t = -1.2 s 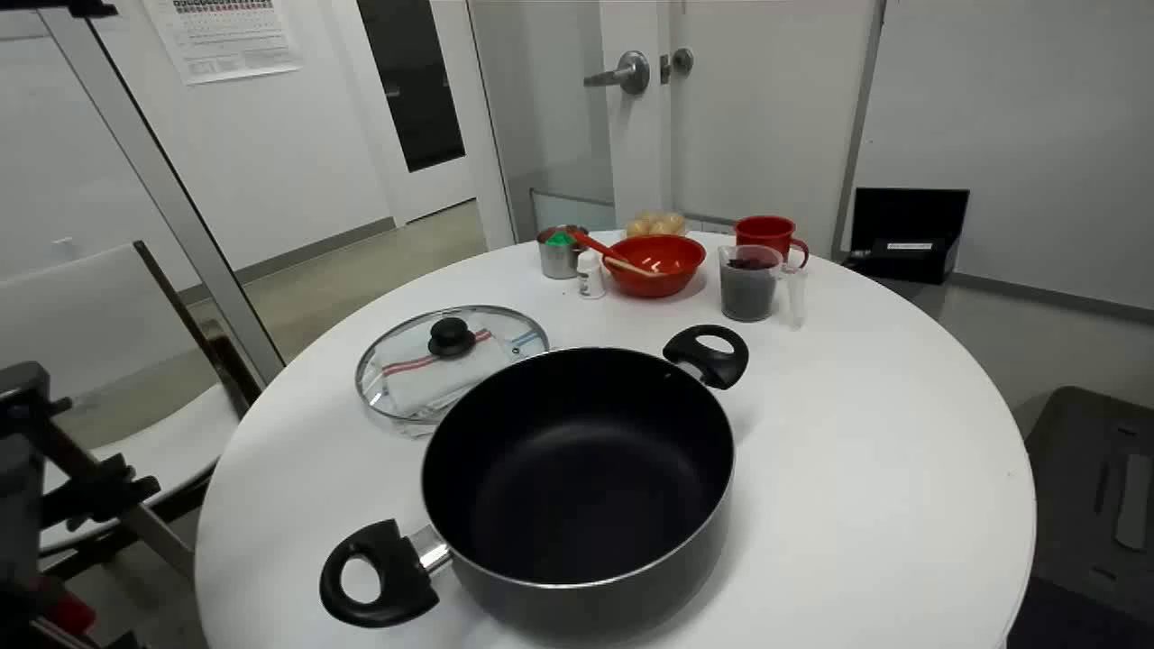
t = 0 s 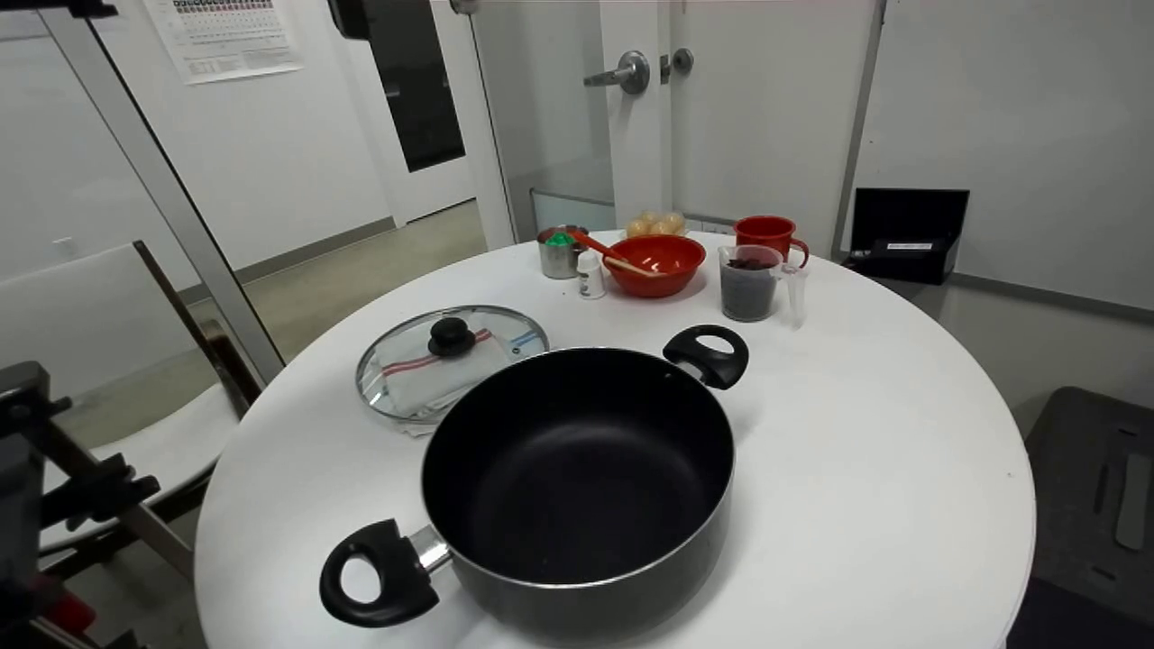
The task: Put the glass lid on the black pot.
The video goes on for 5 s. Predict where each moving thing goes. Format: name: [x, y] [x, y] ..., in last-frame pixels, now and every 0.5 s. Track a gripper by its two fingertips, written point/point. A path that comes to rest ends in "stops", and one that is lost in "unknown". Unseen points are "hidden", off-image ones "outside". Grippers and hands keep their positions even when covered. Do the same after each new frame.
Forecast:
glass lid with black knob: [453, 362] [453, 362] [453, 362] [453, 362] [453, 362] [453, 361] [454, 360] [455, 358] [456, 351] [460, 326] [477, 296]
gripper: [469, 14]/[368, 41] [508, 161]/[422, 168] [507, 252]/[428, 257] [510, 310]/[436, 316] [498, 328]/[428, 334] [488, 329]/[419, 332] [483, 338]/[417, 340] [476, 333]/[438, 336] [475, 328]/[439, 331] [474, 303]/[437, 308] [492, 256]/[453, 262]

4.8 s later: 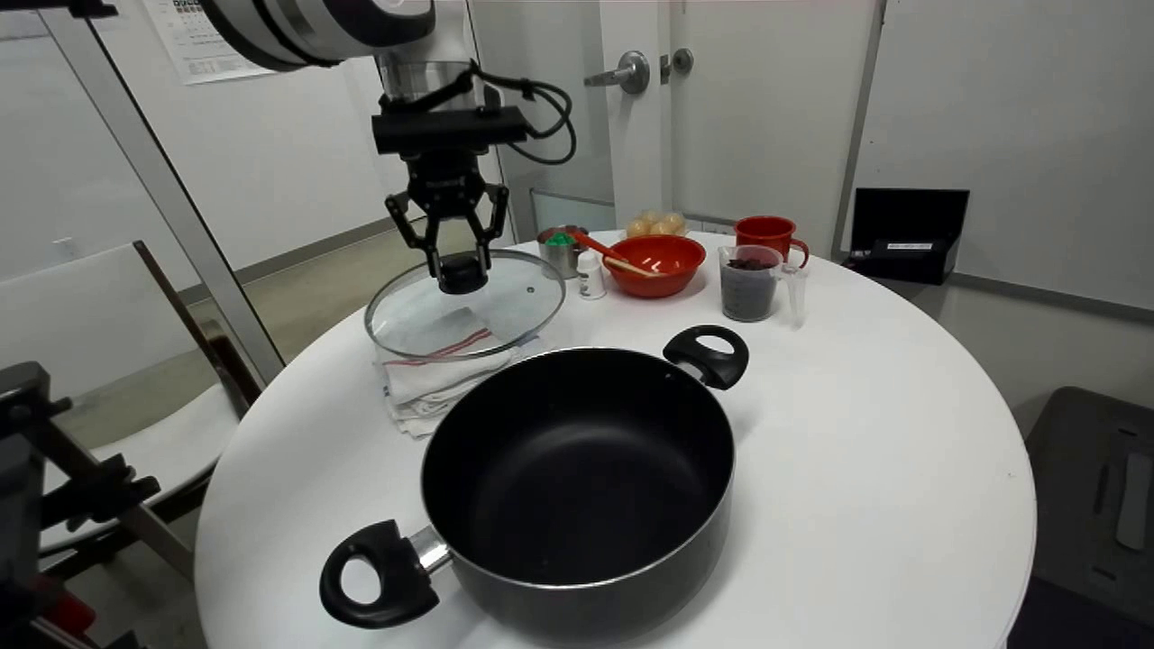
glass lid with black knob: [465, 303] [494, 285] [519, 293] [534, 320] [545, 352] [555, 384] [572, 412] [582, 437] [578, 453] [575, 461] [574, 468]
gripper: [481, 275]/[444, 281] [509, 243]/[470, 249] [533, 262]/[491, 263] [559, 290]/[517, 282] [561, 329]/[522, 311] [567, 356]/[531, 333] [580, 382]/[548, 354] [586, 406]/[558, 373] [578, 418]/[553, 381] [571, 434]/[550, 394] [579, 436]/[548, 375]

